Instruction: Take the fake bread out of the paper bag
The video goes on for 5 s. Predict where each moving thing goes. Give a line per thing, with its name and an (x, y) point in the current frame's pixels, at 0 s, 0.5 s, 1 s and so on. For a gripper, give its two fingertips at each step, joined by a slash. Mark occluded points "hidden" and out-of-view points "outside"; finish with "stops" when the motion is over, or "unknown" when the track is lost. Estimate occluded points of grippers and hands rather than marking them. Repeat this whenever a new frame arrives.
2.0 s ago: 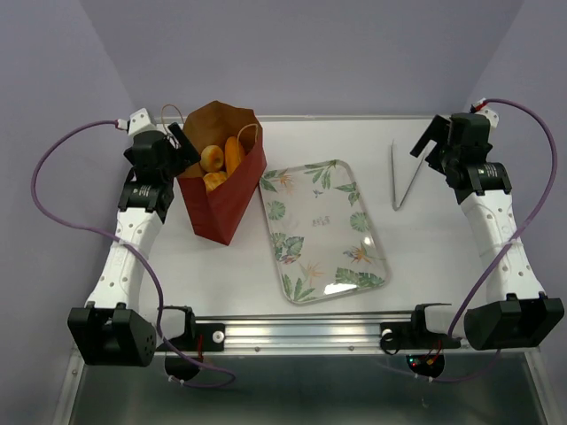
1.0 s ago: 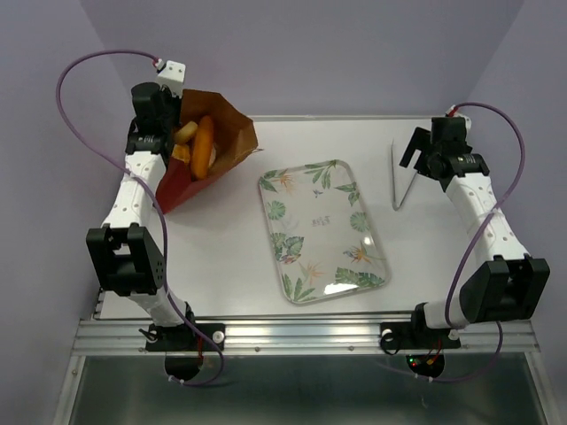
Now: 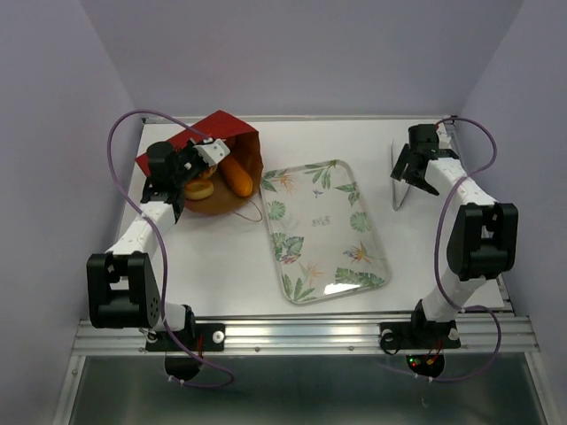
metal tongs: (403, 175) (403, 175) (403, 175) (401, 170) (394, 158) (346, 175) (299, 191) (268, 188) (260, 192) (258, 196) (263, 195)
long orange bread loaf: (234, 174) (237, 176) (237, 176) (236, 177) (235, 179) (237, 182) stops
robot's right gripper: (404, 179)/(431, 190) (389, 188)/(414, 197) (391, 178)/(415, 186) (399, 175)/(405, 177) (389, 154)/(397, 156) (340, 180)/(351, 180) (288, 200)/(299, 193) (265, 197)/(280, 190) (256, 202)/(273, 195) (257, 206)/(267, 203) (258, 199)/(269, 195)

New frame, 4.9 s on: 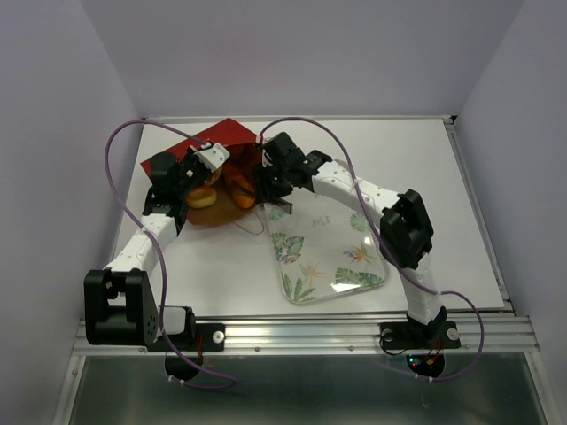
metal tongs: (258, 194) (283, 197) (347, 212) (355, 208) (356, 206) (357, 200) (322, 199) (264, 206) (246, 200) (242, 207) (240, 210)
long orange bread loaf: (238, 185) (247, 179) (317, 182) (336, 185) (342, 190) stops
round golden bun: (209, 174) (214, 178) (214, 177) (214, 176) (215, 176) (215, 175) (215, 175) (219, 176) (222, 178) stops
robot's right gripper: (256, 202)/(267, 198) (279, 204)/(289, 199) (342, 215)/(355, 212) (360, 208)/(372, 208) (352, 211)/(367, 210) (351, 208)/(370, 207) (327, 198)/(341, 195) (256, 211)/(268, 210) (238, 204)/(252, 206) (231, 212)/(245, 215) (231, 215)/(239, 217)

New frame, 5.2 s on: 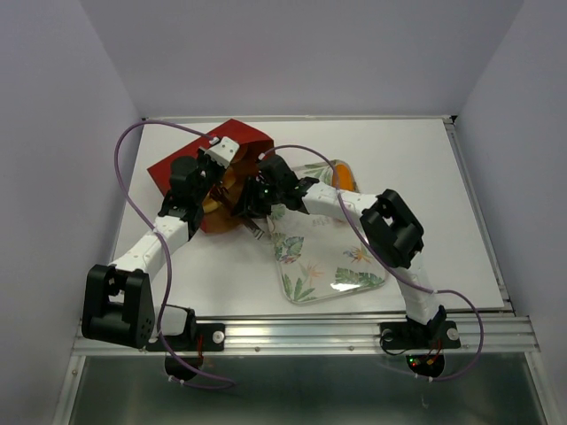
metal tongs: (239, 210) (248, 205) (285, 199) (330, 210) (349, 225) (351, 227) (347, 216) (307, 210) (264, 205) (253, 197) (252, 195)
ring-shaped bagel: (211, 201) (215, 194) (244, 183) (290, 189) (317, 207) (320, 217) stops
round golden bun: (224, 182) (223, 182) (221, 182) (217, 182) (212, 183) (213, 182) (215, 183) (219, 185) (221, 187) stops
robot's left gripper: (221, 152)/(221, 152) (219, 151)/(219, 151) (219, 153)/(219, 153) (217, 156)/(217, 156) (210, 156)/(210, 156) (213, 158)/(213, 158) (215, 161)/(215, 161) (219, 162)/(219, 162) (220, 158)/(220, 158) (223, 159)/(223, 159) (225, 157)/(225, 157)
robot's right gripper: (231, 216)/(238, 218) (236, 207)/(242, 209) (278, 204)/(283, 204) (332, 215)/(339, 215) (341, 228)/(347, 228) (341, 231)/(353, 232) (345, 219)/(357, 219) (298, 221)/(307, 217) (259, 206)/(269, 202) (249, 200)/(264, 196) (248, 202)/(264, 198)

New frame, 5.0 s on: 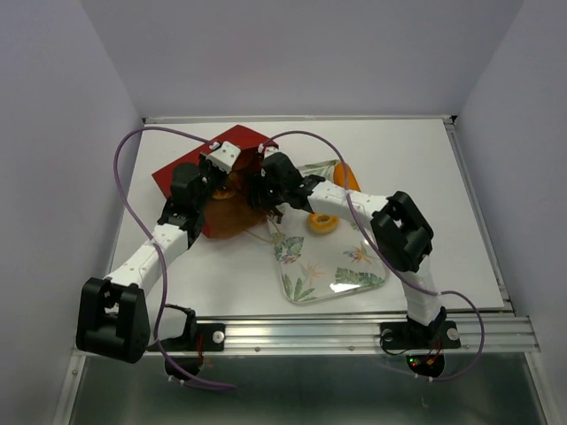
metal tongs: (252, 195) (253, 196) (259, 196) (276, 198) (315, 217) (343, 221) (344, 209) (330, 204) (330, 193) (309, 189) (271, 192)
round golden bun: (225, 186) (226, 185) (229, 182) (241, 176) (270, 188) (308, 189) (318, 181) (302, 183) stops
robot's right gripper: (248, 202)/(263, 198) (247, 203)/(259, 200) (255, 201)/(255, 201) (271, 196)/(272, 196) (314, 219)/(315, 219) (342, 222)/(344, 221) (336, 206)/(339, 206) (322, 206)/(333, 205) (324, 195)/(335, 195) (318, 194)/(331, 193) (267, 196)/(279, 197)

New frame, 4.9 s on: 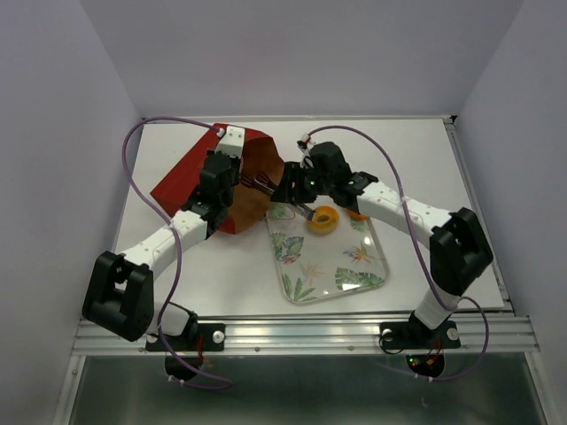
red paper bag: (221, 178) (219, 178) (219, 179) (219, 180) (217, 180) (216, 181) (216, 180) (216, 180) (214, 174) (217, 162) (227, 172)
metal tongs: (276, 194) (258, 186) (252, 183) (249, 185) (246, 185) (248, 186) (264, 185) (298, 199) (337, 243) (340, 266) (338, 262)
oval orange-crusted bread slice: (236, 165) (235, 165) (235, 166) (234, 166) hidden hidden (238, 165) (260, 178) (299, 226) (305, 251) (303, 250)
robot's left gripper: (225, 154)/(225, 154) (224, 153)/(224, 153) (225, 154)/(225, 154) (226, 155)/(226, 155) (225, 157)/(225, 157) (224, 157)/(224, 157) (222, 155)/(222, 155) (220, 154)/(220, 154) (219, 154)/(219, 154) (214, 146)/(214, 146) (219, 158)/(219, 158)
robot's right gripper: (271, 198)/(284, 198) (250, 187)/(263, 190) (248, 186)/(262, 191) (240, 190)/(254, 194) (239, 192)/(249, 195) (243, 193)/(251, 196) (252, 186)/(260, 187) (292, 205)/(300, 204) (331, 248)/(340, 246) (334, 270)/(343, 268) (330, 268)/(343, 265)

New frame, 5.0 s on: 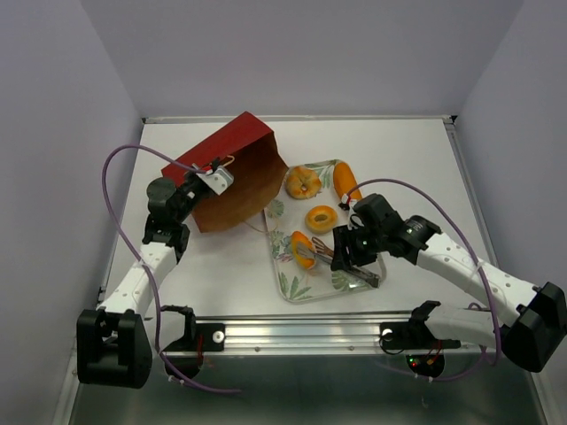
red paper bag: (227, 172) (229, 188) (229, 189) (229, 189) (229, 189) (230, 188) (230, 188) (231, 187) (232, 187) (234, 183) (229, 180)
metal tongs: (338, 262) (338, 256) (335, 241) (307, 226) (268, 211) (250, 208) (236, 210) (231, 209) (230, 213) (227, 210) (222, 205)
robot's left gripper: (219, 158)/(219, 158) (225, 172)/(225, 172) (227, 175)/(227, 175) (227, 173)/(227, 173) (228, 173)/(228, 173) (228, 172)/(228, 172) (228, 167)/(228, 167) (227, 167)/(227, 167) (228, 165)/(228, 165) (230, 163)/(230, 163) (223, 159)/(223, 159)
robot's right gripper: (330, 268)/(343, 265) (331, 262)/(347, 258) (333, 246)/(348, 241) (296, 236)/(306, 228) (256, 222)/(265, 211) (247, 214)/(256, 201) (239, 219)/(248, 205) (234, 218)/(244, 203) (234, 227)/(242, 212) (231, 218)/(240, 203) (225, 214)/(234, 199)

